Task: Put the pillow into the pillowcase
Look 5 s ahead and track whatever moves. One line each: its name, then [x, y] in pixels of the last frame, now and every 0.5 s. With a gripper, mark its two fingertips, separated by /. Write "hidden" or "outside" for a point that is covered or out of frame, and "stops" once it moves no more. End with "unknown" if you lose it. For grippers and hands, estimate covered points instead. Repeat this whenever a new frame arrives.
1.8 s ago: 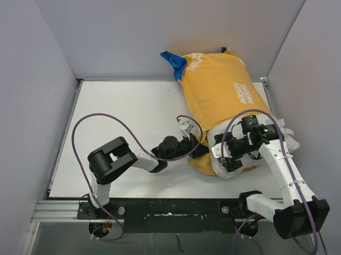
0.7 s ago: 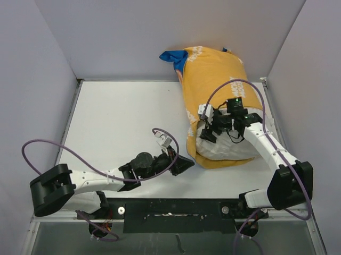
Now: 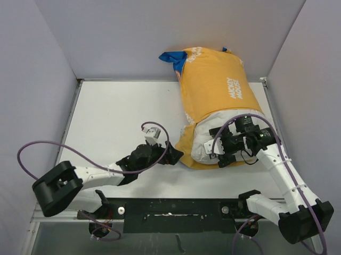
white pillow: [222, 106] [223, 106] [219, 102] [217, 102] [215, 106] [215, 108] [211, 107] [204, 105] [177, 119] [147, 115] [142, 111]
yellow and blue Mickey Mouse pillowcase: [216, 97] [217, 97] [215, 96] [212, 95] [210, 94] [209, 94] [207, 95] [202, 97] [174, 110] [139, 107] [134, 102]
robot's left gripper: [169, 150]/[184, 153] [191, 141]/[192, 142] [195, 137]/[196, 137] [179, 151]/[181, 153] [171, 139]/[179, 154] [232, 142]/[224, 162] [229, 139]/[228, 140] [211, 131]/[211, 133] [194, 146]/[194, 147] [171, 121]/[172, 122] [171, 120]/[172, 121]
robot's right gripper: [218, 157]/[212, 136] [215, 140]/[215, 137] [211, 116]/[211, 115] [202, 129]/[202, 127] [203, 136]/[200, 117] [246, 117]/[259, 106] [251, 122]/[265, 114] [239, 130]/[250, 123] [200, 125]/[200, 123] [228, 117]/[238, 108] [187, 135]/[195, 130]

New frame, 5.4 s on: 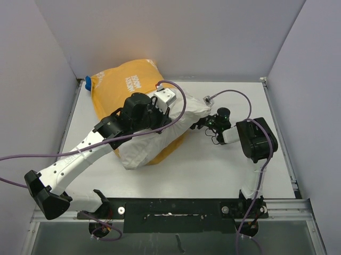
white pillow: [142, 111] [155, 108] [178, 101] [195, 104] [196, 105] [198, 103] [205, 101] [216, 101] [198, 114] [204, 109] [218, 105]
yellow and blue Mickey Mouse pillowcase: [133, 102] [150, 106] [184, 95] [198, 80] [200, 81] [204, 83] [215, 87] [231, 96] [227, 112] [216, 97] [218, 89]
robot's left gripper: [170, 119]/[171, 120] [168, 107]/[169, 108] [176, 102]/[177, 103] [168, 127]/[177, 141] [176, 125]/[185, 149] [198, 116]/[199, 117] [203, 106]/[204, 106] [207, 104]/[209, 105] [182, 108]/[184, 108] [224, 135]/[226, 136] [237, 125]/[245, 142]
robot's right gripper: [181, 121]/[185, 119] [197, 124]/[197, 123] [211, 119]/[211, 118] [212, 113]/[212, 113] [214, 126]/[214, 126] [207, 129]/[207, 128] [206, 138]/[206, 137] [206, 135]/[206, 135] [172, 135]/[171, 135] [206, 145]/[205, 144] [255, 134]/[256, 134]

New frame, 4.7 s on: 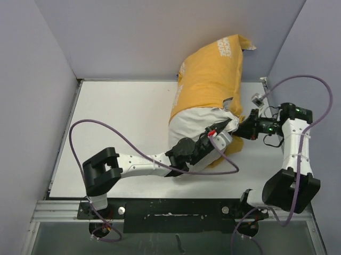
white pillow: [207, 105] [224, 106] [234, 110] [235, 110] [232, 112] [192, 109] [165, 106] [164, 106] [164, 106] [164, 106] [167, 110]
yellow and blue Mickey Mouse pillowcase: [210, 89] [222, 90] [227, 93] [228, 93] [221, 97] [177, 101] [149, 101] [148, 101] [148, 101] [148, 101] [150, 106]
robot's left gripper: [232, 120]/[236, 124] [219, 125]/[227, 143] [168, 136]/[179, 144] [186, 131]/[195, 136] [195, 141]/[195, 141] [193, 164]/[193, 165] [168, 149]/[173, 153] [177, 112]/[185, 117] [180, 105]/[188, 110] [186, 106]/[187, 107] [200, 112]/[201, 112]
robot's right gripper: [230, 132]/[231, 131] [264, 136]/[270, 132] [232, 138]/[236, 116] [224, 160]/[224, 138] [232, 151]/[238, 133] [211, 143]/[212, 130] [222, 125]/[230, 109] [201, 121]/[206, 113] [203, 112]/[204, 112] [201, 112]/[202, 112] [198, 115]/[199, 115]

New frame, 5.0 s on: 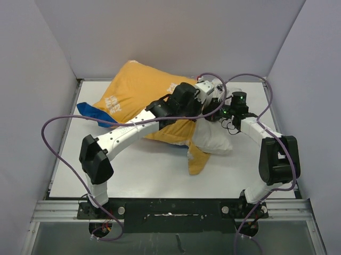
white pillow: [167, 110] [167, 128] [169, 133] [166, 129] [162, 118] [159, 110] [159, 110] [161, 107] [169, 96] [183, 90] [197, 76]
yellow and blue Mickey Mouse pillowcase: [150, 107] [157, 136] [159, 144] [157, 138] [147, 121] [141, 110] [141, 110] [143, 108] [149, 102] [160, 104] [189, 106]
robot's left gripper: [202, 112]/[202, 113] [219, 116]/[220, 116] [201, 115]/[209, 120] [169, 132]/[178, 138] [152, 100]/[165, 110] [164, 120]/[176, 131] [219, 128]/[213, 150] [208, 133]/[208, 134] [225, 77]/[225, 78] [233, 57]/[234, 59] [224, 42]/[225, 44]
robot's right gripper: [198, 115]/[199, 115] [200, 115]/[200, 115] [226, 107]/[236, 100] [222, 125]/[226, 122] [199, 132]/[200, 127] [224, 134]/[228, 115] [236, 124]/[246, 120] [229, 128]/[237, 126] [232, 119]/[240, 111] [211, 114]/[216, 114] [238, 64]/[238, 64]

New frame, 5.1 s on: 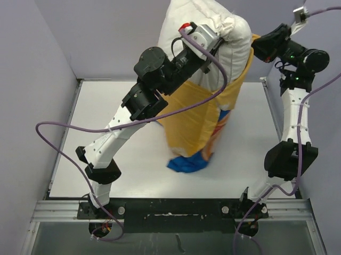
white pillow: [202, 72] [242, 118] [225, 115] [215, 113] [216, 115] [213, 110] [209, 106] [202, 106] [194, 106] [190, 105] [191, 102]
yellow and blue Mickey Mouse pillowcase: [200, 106] [264, 130] [244, 114] [232, 106] [231, 112] [223, 106] [215, 99] [207, 97] [198, 95] [192, 92] [193, 89]
robot's left gripper: [223, 34]/[225, 35] [194, 94]/[196, 95] [198, 138]/[199, 139] [201, 144]/[201, 145] [201, 148]/[202, 149] [202, 149]/[202, 151] [208, 136]/[209, 137] [206, 134]/[207, 135] [206, 134]/[207, 135] [202, 121]/[202, 121] [192, 122]/[203, 129]
robot's right gripper: [244, 44]/[244, 43] [217, 45]/[218, 44] [168, 96]/[168, 95] [190, 129]/[192, 112] [217, 130]/[226, 114] [206, 128]/[206, 127] [183, 120]/[183, 119] [213, 120]/[220, 102] [214, 127]/[220, 114] [194, 124]/[194, 123] [197, 119]/[197, 119]

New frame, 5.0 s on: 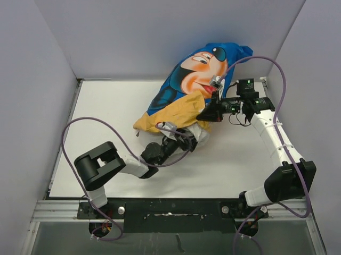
white pillow: [191, 101] [188, 103] [187, 102] [187, 100] [189, 91] [201, 93] [188, 94] [180, 95] [177, 94] stops
yellow and blue Mickey Mouse pillowcase: [193, 89] [192, 90] [191, 88] [191, 86] [199, 85] [207, 79] [190, 80] [179, 80] stops
robot's left gripper: [189, 125]/[201, 133] [169, 149]/[181, 168] [182, 119]/[183, 120] [186, 113]/[188, 114] [178, 97]/[179, 97] [196, 102]/[197, 102] [180, 115]/[181, 115] [167, 115]/[168, 114] [160, 113]/[160, 113] [162, 114]/[162, 113] [162, 114]/[162, 114]
robot's right gripper: [197, 117]/[197, 117] [195, 107]/[195, 106] [184, 107]/[184, 107] [185, 94]/[185, 93] [178, 102]/[178, 101] [165, 90]/[165, 89] [140, 137]/[140, 136] [138, 154]/[135, 144] [192, 137]/[195, 117] [187, 134]/[197, 124] [190, 128]/[190, 128]

